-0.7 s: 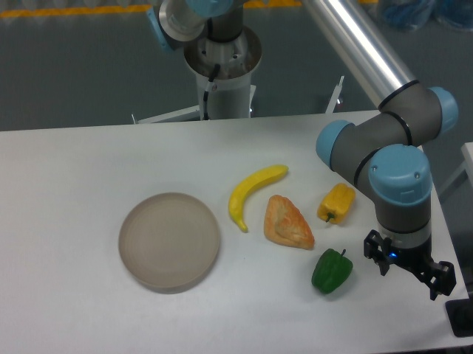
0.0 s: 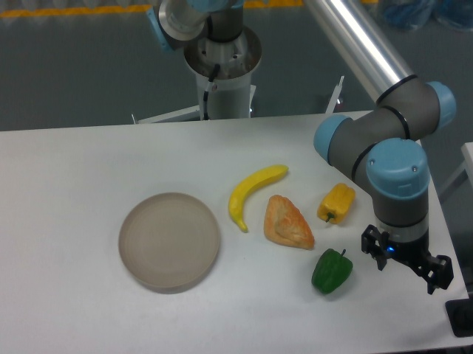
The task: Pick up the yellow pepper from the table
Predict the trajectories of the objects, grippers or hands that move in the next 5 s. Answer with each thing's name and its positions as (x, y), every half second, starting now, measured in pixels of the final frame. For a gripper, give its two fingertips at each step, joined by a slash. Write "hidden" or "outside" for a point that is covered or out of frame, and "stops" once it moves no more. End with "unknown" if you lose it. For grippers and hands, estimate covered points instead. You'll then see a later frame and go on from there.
yellow pepper: (336, 204) (336, 204) (336, 204) (336, 204) (336, 204) (336, 204) (336, 204) (336, 204) (336, 204) (347, 205) (359, 205)
gripper: (434, 291)/(387, 269) (429, 237)/(382, 219) (421, 194)/(379, 175) (389, 186)/(350, 170) (377, 192)/(341, 175) (364, 195)/(330, 177) (363, 198)/(329, 180) (358, 200)/(325, 181) (348, 198)/(336, 191) (355, 198)/(344, 192) (376, 201)/(364, 195)

